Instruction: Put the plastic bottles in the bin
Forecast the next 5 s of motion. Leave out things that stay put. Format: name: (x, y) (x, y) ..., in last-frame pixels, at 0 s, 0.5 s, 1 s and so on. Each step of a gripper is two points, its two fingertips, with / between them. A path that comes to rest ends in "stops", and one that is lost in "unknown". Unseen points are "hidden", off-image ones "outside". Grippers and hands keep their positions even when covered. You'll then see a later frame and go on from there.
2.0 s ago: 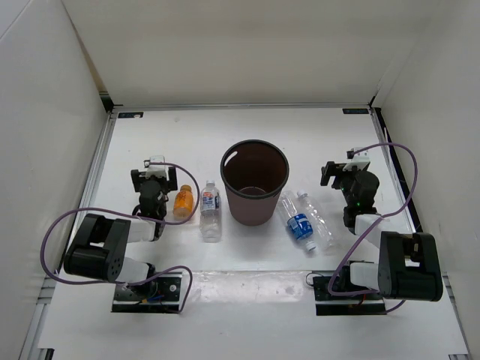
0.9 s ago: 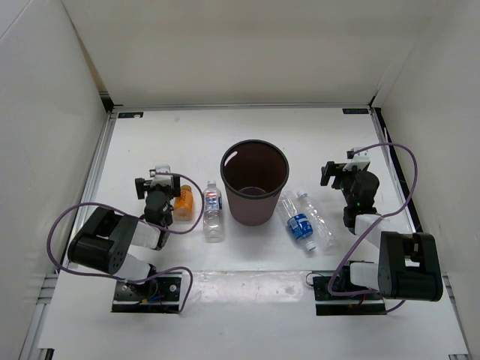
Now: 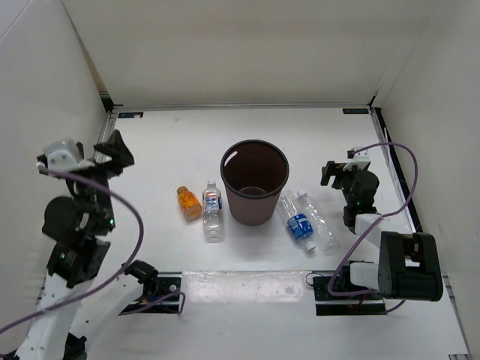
clear unlabeled bottle: (318, 221) (318, 221) (318, 221) (318, 221) (318, 221) (318, 221) (316, 222) (310, 223) (307, 223) (302, 227) (320, 213)
blue-label bottle: (297, 220) (297, 220) (297, 220) (297, 220) (297, 220) (297, 220) (296, 221) (288, 222) (281, 221) stops
robot's left gripper: (85, 141)/(119, 130) (119, 166)/(152, 165) (163, 152)/(189, 152) (159, 167)/(181, 162) (140, 176)/(169, 176) (137, 181)/(167, 181) stops
robot's right gripper: (325, 167)/(347, 166) (349, 135)/(373, 148) (324, 170)/(351, 177) (333, 186)/(361, 192) (339, 187)/(367, 196) (319, 199)/(342, 210) (311, 206)/(331, 219) (303, 211)/(324, 224) (299, 216)/(318, 231) (289, 227)/(302, 239) (304, 211)/(316, 223)

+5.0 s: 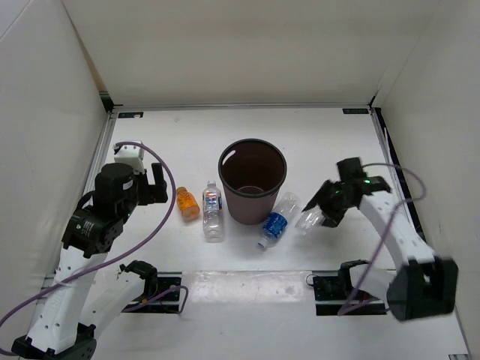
clear unlabeled bottle: (321, 212) (364, 145) (261, 153) (253, 173) (251, 189) (249, 191) stops
blue-label bottle: (279, 220) (279, 220) (279, 220) (282, 221) (281, 221) (281, 221) (281, 222) (291, 214) (324, 182) (356, 151) (273, 142)
robot's right gripper: (304, 211)/(316, 223) (337, 143)/(353, 151) (243, 152)/(263, 147) (257, 144)/(287, 141) (306, 150)/(331, 161) (288, 202)/(305, 219) (278, 207)/(294, 225) (278, 219)/(287, 229) (299, 206)/(310, 217) (358, 144)/(376, 149) (264, 137)/(283, 127)

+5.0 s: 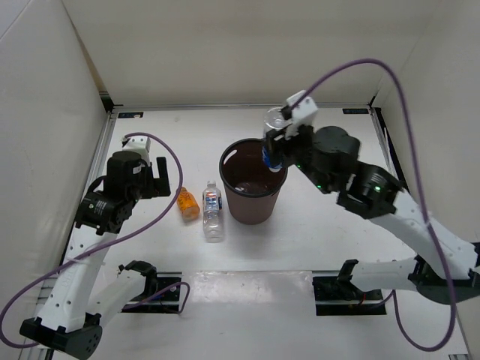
blue-label bottle: (274, 141) (255, 165) (259, 182) (263, 178) (263, 178) (263, 178) (263, 178) (263, 178) (263, 178) (263, 179) (267, 186)
small orange bottle: (188, 203) (188, 203) (188, 203) (188, 203) (188, 203) (188, 203) (188, 203) (175, 171) (223, 147) (242, 147) (254, 176)
robot's left gripper: (137, 182)/(166, 181) (138, 182)/(167, 181) (140, 182)/(168, 182) (157, 187)/(183, 188) (166, 199)/(191, 196) (172, 202)/(195, 196) (177, 202)/(195, 198) (160, 170)/(180, 165) (220, 131)/(243, 138) (233, 134)/(259, 144) (192, 133)/(223, 143)
robot's right gripper: (264, 137)/(283, 127) (238, 143)/(263, 128) (251, 139)/(280, 126) (338, 192)/(367, 200) (356, 199)/(377, 217) (340, 196)/(360, 211) (338, 197)/(359, 211) (338, 196)/(359, 210) (336, 198)/(357, 211) stops

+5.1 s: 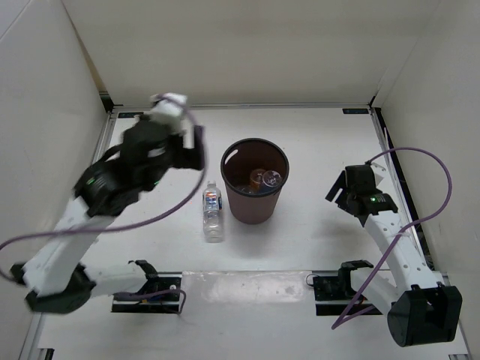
clear bottle with blue-orange label: (213, 211) (213, 211) (213, 211) (212, 211) (210, 211) (210, 212) (210, 212) (209, 211) (203, 203) (204, 149) (241, 128)
robot's left gripper: (170, 138)/(203, 145) (143, 200)/(173, 199) (178, 208)/(204, 209) (192, 205)/(216, 205) (198, 212)/(221, 212) (198, 217)/(220, 217) (192, 210)/(215, 210) (198, 216)/(220, 216) (198, 211)/(216, 211) (182, 157)/(204, 159) (242, 134)/(263, 143)

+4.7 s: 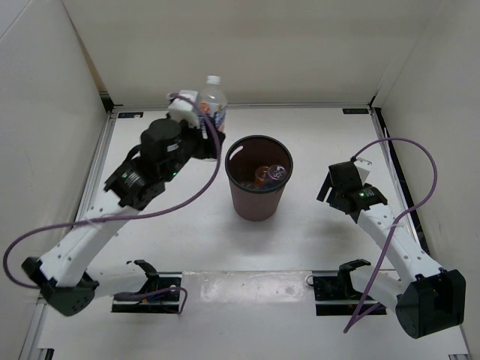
clear bottle with blue-orange label: (211, 118) (264, 135) (262, 155) (260, 159) stops
robot's left gripper: (203, 131)/(225, 135) (250, 142)/(270, 151) (242, 152)/(267, 163) (190, 135)/(222, 143) (115, 196)/(147, 193) (119, 198)/(151, 196) (131, 197)/(162, 199) (137, 198)/(167, 199) stops
robot's right gripper: (326, 196)/(348, 205) (325, 196)/(348, 205) (325, 196)/(347, 205) (325, 196)/(347, 205) (326, 196)/(348, 205) (322, 168)/(348, 176) (360, 206)/(390, 210) (376, 211)/(396, 211) (377, 210)/(400, 213) (348, 204)/(379, 206) (338, 204)/(368, 204)

